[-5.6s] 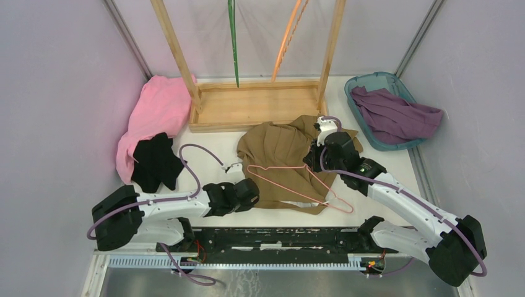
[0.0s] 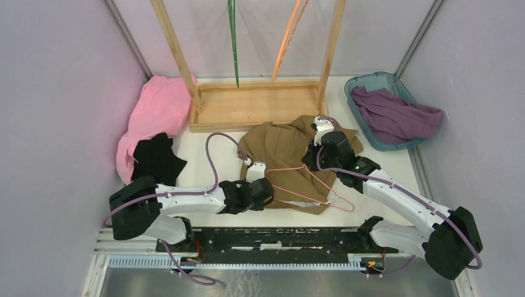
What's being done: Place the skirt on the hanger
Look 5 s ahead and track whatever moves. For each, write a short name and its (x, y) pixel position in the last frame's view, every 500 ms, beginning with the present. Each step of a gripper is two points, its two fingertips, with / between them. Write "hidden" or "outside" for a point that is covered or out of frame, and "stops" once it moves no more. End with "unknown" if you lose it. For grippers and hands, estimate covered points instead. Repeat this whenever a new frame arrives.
robot's left gripper: (256, 200)/(262, 201) (253, 197)/(259, 198) (254, 197)/(259, 198) (252, 197)/(255, 198) (251, 199)/(252, 199) (250, 198)/(256, 199) (249, 195)/(254, 196) (248, 195)/(249, 195) (243, 193)/(243, 193) (247, 194)/(247, 194) (247, 201)/(252, 202)

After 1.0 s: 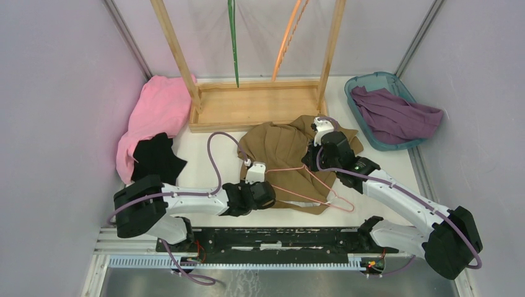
robot's left gripper: (254, 197)/(259, 198) (252, 198)/(255, 198) (251, 199)/(252, 199) (250, 198)/(256, 199) (249, 195)/(254, 196) (248, 195)/(249, 195) (243, 193)/(243, 193) (247, 194)/(247, 194) (247, 201)/(252, 202) (246, 199)/(251, 200) (246, 197)/(249, 198)

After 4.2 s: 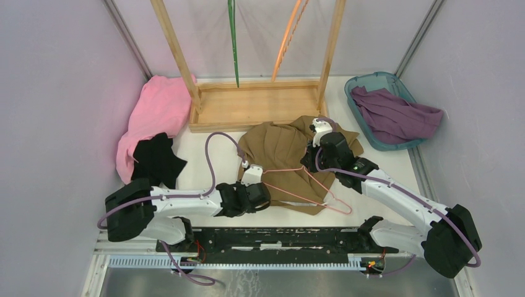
robot's left gripper: (247, 200)/(252, 201) (246, 198)/(251, 200) (246, 196)/(250, 197) (247, 198)/(250, 198) (248, 199)/(248, 199) (248, 194)/(248, 194) (247, 189)/(247, 189) (247, 192)/(247, 192) (245, 193)/(245, 193) (246, 201)/(248, 201) (247, 200)/(249, 201)

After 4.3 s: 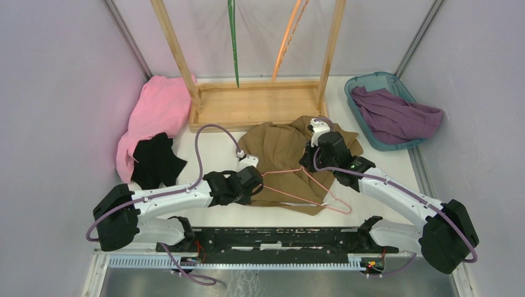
robot's left gripper: (246, 196)/(246, 196) (247, 202)/(249, 203) (248, 197)/(251, 198) (248, 196)/(251, 197) (247, 195)/(251, 196) (252, 198)/(254, 199) (250, 197)/(252, 198) (250, 200)/(253, 201) (249, 202)/(252, 203) (248, 204)/(252, 205) (248, 206)/(248, 206)

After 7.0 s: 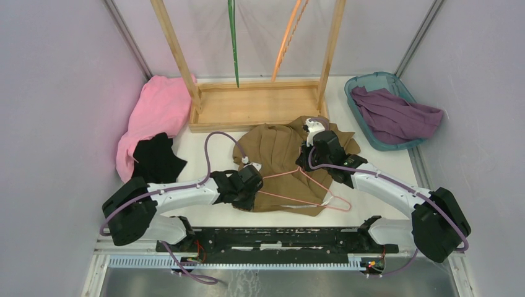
robot's left gripper: (247, 206)/(252, 208) (249, 205)/(249, 205) (246, 202)/(246, 202) (245, 200)/(245, 200) (247, 188)/(247, 188) (244, 181)/(244, 181) (242, 173)/(242, 173) (236, 172)/(236, 172) (230, 174)/(230, 174) (235, 169)/(235, 169) (236, 169)/(236, 169)
robot's right gripper: (298, 161)/(298, 161) (298, 162)/(298, 162) (297, 162)/(297, 162) (296, 162)/(296, 162) (298, 162)/(298, 162) (307, 159)/(307, 159) (308, 164)/(308, 164) (304, 171)/(304, 171) (298, 173)/(298, 173) (294, 177)/(294, 177) (306, 164)/(306, 164)

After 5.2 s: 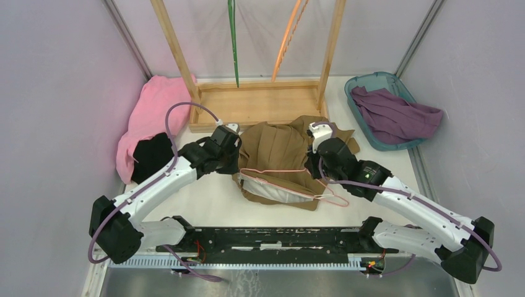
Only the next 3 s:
pink wire hanger: (298, 182) (304, 185) (309, 185) stops
robot's left gripper: (236, 169)/(236, 169) (235, 168)/(235, 168) (239, 168)/(239, 168) (247, 169)/(247, 169) stops
robot's right gripper: (308, 163)/(308, 163) (311, 167)/(311, 167) (313, 164)/(313, 164) (318, 160)/(318, 160) (316, 163)/(316, 163) stops

